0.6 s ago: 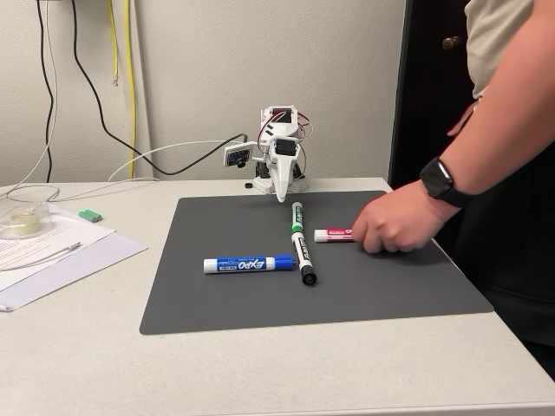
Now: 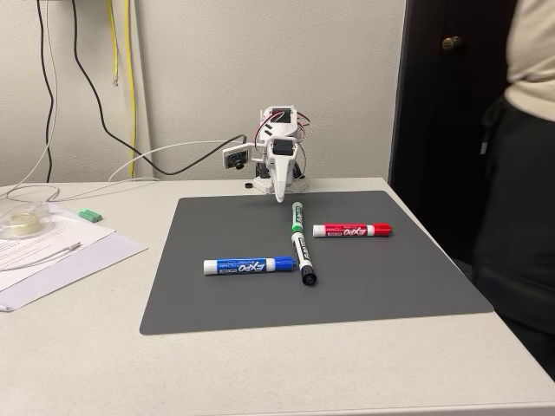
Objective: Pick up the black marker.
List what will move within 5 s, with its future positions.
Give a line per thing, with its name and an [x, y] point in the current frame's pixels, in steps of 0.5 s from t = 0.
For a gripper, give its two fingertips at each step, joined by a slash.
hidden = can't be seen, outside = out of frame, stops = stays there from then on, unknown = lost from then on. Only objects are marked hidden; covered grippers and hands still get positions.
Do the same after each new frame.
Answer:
white gripper: [279, 199]/[280, 202] [279, 199]/[280, 202] [279, 199]/[280, 201] [279, 197]/[280, 198] [281, 177]/[283, 175] [287, 143]/[296, 137] [289, 176]/[303, 171] [291, 208]/[311, 206] [289, 232]/[315, 231] [285, 244]/[313, 243] [287, 250]/[311, 250]

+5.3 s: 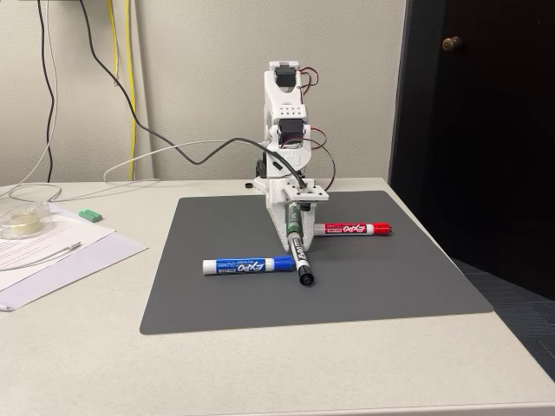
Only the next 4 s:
black marker: [300, 258] [302, 259] [299, 255] [292, 226] [282, 180] [272, 134] [270, 118] [273, 124] [276, 129]
white gripper: [287, 251]/[306, 251] [287, 251]/[303, 251] [287, 248]/[303, 247] [288, 221]/[301, 218] [288, 179]/[296, 171] [289, 136]/[291, 125] [291, 121]/[290, 109] [294, 126]/[293, 114] [296, 130]/[296, 118]

